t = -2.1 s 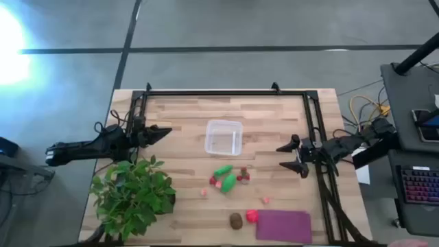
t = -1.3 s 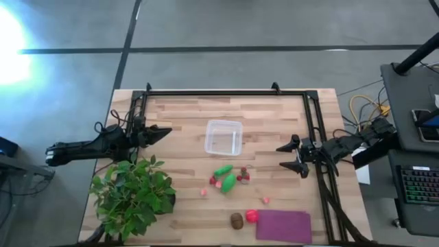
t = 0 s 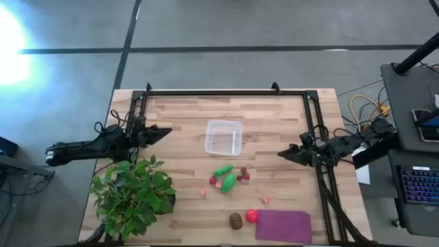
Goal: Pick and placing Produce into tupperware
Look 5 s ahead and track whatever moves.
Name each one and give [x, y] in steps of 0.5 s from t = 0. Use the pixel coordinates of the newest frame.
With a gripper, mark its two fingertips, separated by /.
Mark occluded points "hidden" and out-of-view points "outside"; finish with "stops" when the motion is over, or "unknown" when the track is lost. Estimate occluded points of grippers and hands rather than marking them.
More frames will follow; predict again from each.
right gripper: [278, 153]/[278, 154] [281, 139]/[281, 140] [273, 153]/[274, 154] [266, 167]/[267, 169] [261, 174]/[263, 179] [257, 178]/[262, 187] [256, 182]/[262, 193] [259, 186]/[264, 197] [261, 191]/[266, 200] [262, 195]/[267, 202] [263, 196]/[266, 201]

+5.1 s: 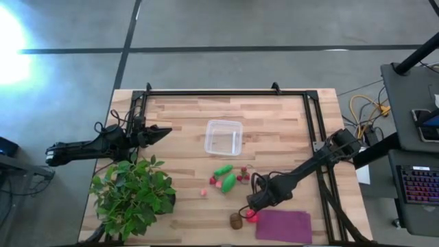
right gripper: [263, 196]/[266, 201] [253, 188]/[256, 192] [238, 164]/[240, 168] [225, 134]/[226, 139] [225, 131]/[226, 139] [227, 137]/[230, 148] [240, 174]/[245, 185] [249, 211]/[253, 221] [244, 213]/[250, 224] [243, 210]/[252, 223] [246, 210]/[254, 222]

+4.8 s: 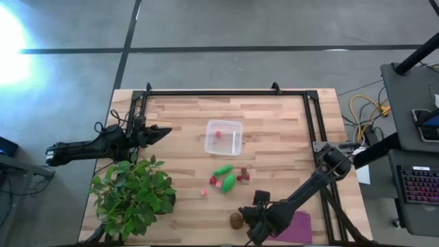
right gripper: [245, 210]/[254, 222] [247, 210]/[254, 221] [246, 193]/[253, 204] [238, 165]/[243, 177] [228, 134]/[230, 146] [226, 132]/[230, 148] [238, 161]/[241, 175] [247, 174]/[254, 186] [246, 172]/[251, 183] [244, 170]/[248, 180] [243, 170]/[247, 180]

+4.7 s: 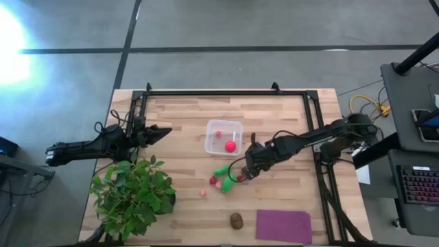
right gripper: [244, 169]/[247, 179] [243, 170]/[247, 180] [243, 170]/[247, 181] [243, 171]/[247, 181] [243, 172]/[247, 180] [243, 173]/[246, 180] [243, 172]/[245, 178] [238, 158]/[240, 163] [231, 133]/[232, 139] [229, 127]/[230, 136] [232, 148]/[234, 158]

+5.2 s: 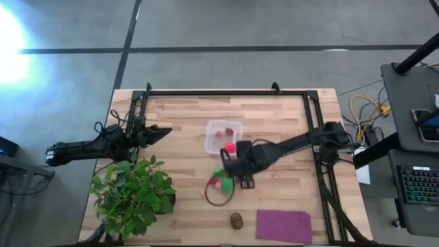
right gripper: [234, 158]/[237, 168] [239, 167]/[243, 177] [242, 166]/[245, 175] [242, 165]/[246, 174] [243, 167]/[245, 172] [247, 166]/[249, 171] [249, 167]/[252, 174] [249, 170]/[252, 178] stops

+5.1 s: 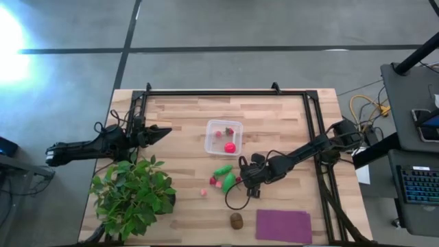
right gripper: [249, 174]/[252, 180] [250, 174]/[252, 178] [245, 171]/[247, 175] [233, 133]/[233, 137] [233, 133]/[234, 140] [239, 157]/[242, 165] [239, 175]/[243, 183] stops

